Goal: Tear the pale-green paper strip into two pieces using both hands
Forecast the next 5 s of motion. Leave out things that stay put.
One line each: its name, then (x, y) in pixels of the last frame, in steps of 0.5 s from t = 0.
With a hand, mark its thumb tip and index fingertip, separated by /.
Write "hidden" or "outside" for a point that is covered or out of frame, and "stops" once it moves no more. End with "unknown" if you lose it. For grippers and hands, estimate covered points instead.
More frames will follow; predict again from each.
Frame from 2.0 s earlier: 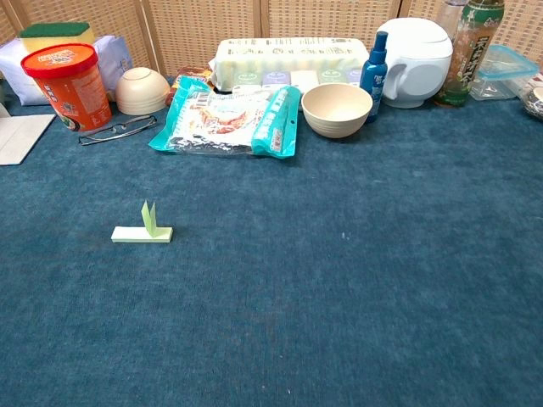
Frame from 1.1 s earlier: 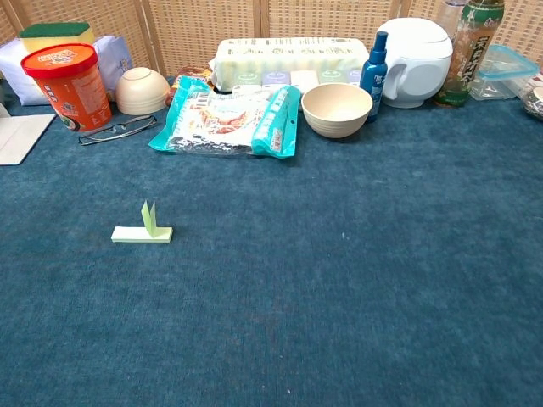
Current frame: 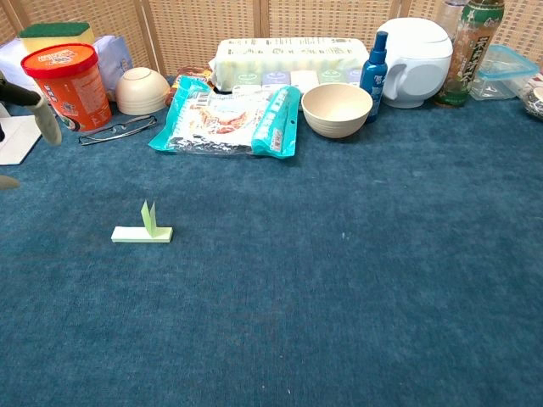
pale-green sticky note pad: (142, 235) (142, 235) (142, 235) (142, 235) (142, 235) (142, 235) (142, 235) (142, 233) (118, 183) (128, 138) (175, 121)
pale-green paper strip: (149, 222) (149, 222) (149, 222) (149, 222) (149, 222) (149, 222) (149, 222) (151, 224) (125, 173) (134, 127) (183, 108)
left robot hand: (19, 184)/(56, 142) (46, 209)/(68, 181) (80, 226)/(98, 205) (98, 236)/(116, 215) (110, 239)/(127, 220) (117, 240)/(132, 222) (119, 243)/(131, 226) (120, 239)/(129, 224) (95, 189)/(105, 173) (102, 143)/(114, 125) (148, 122)/(163, 105)
right robot hand: outside outside outside outside outside outside outside outside outside (541, 131)/(541, 68) (502, 121)/(481, 62)

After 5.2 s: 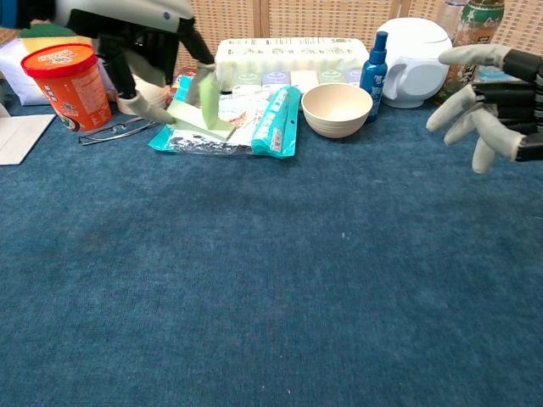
pale-green sticky note pad: (201, 120) (234, 124) (255, 133) (270, 144) (282, 150) (286, 152) (285, 148) (277, 143) (279, 145) stops
pale-green paper strip: (210, 107) (246, 112) (267, 121) (285, 134) (297, 140) (301, 141) (300, 138) (293, 133) (294, 135) stops
left robot hand: (173, 120)/(191, 103) (204, 121)/(223, 107) (224, 129)/(244, 115) (241, 139)/(260, 127) (253, 145)/(272, 133) (258, 146)/(277, 134) (257, 144)/(276, 131) (249, 139)/(267, 126) (250, 141)/(269, 128) stops
right robot hand: (475, 114)/(440, 58) (436, 102)/(409, 67) (396, 116)/(378, 87) (351, 128)/(339, 95) (323, 132)/(312, 101) (305, 134)/(295, 105) (298, 133)/(292, 110) (308, 133)/(302, 111) (308, 129)/(301, 110) (305, 124)/(297, 109) (303, 126)/(295, 114)

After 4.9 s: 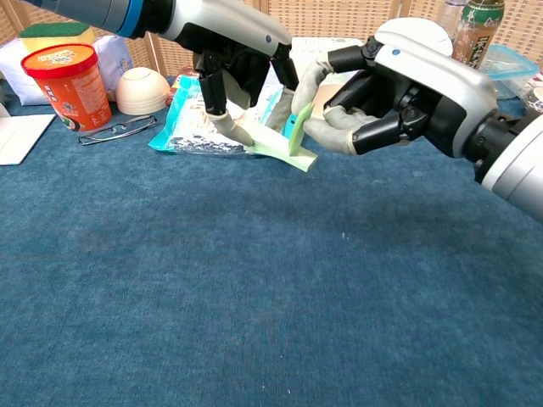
pale-green sticky note pad: (281, 147) (280, 148) (283, 149) (280, 150) (279, 153) (276, 153) (259, 154) (232, 155) (211, 155) (210, 179) (217, 209)
pale-green paper strip: (297, 136) (296, 138) (298, 137) (298, 136) (297, 136) (295, 135) (302, 132) (321, 132) (377, 179) (433, 246) (433, 246)
left robot hand: (252, 143)/(271, 131) (251, 144)/(270, 132) (254, 146)/(272, 134) (251, 148)/(271, 135) (251, 151)/(270, 138) (248, 154)/(268, 139) (234, 159)/(254, 142) (208, 159)/(226, 144) (184, 151)/(202, 139) (173, 141)/(201, 128) (137, 118)/(181, 89)
right robot hand: (305, 125)/(296, 113) (299, 130)/(293, 120) (298, 126)/(297, 120) (297, 125)/(299, 120) (296, 127)/(298, 121) (298, 126)/(300, 120) (310, 127)/(313, 120) (331, 127)/(336, 119) (368, 135)/(363, 96) (404, 137)/(386, 56) (428, 123)/(411, 43)

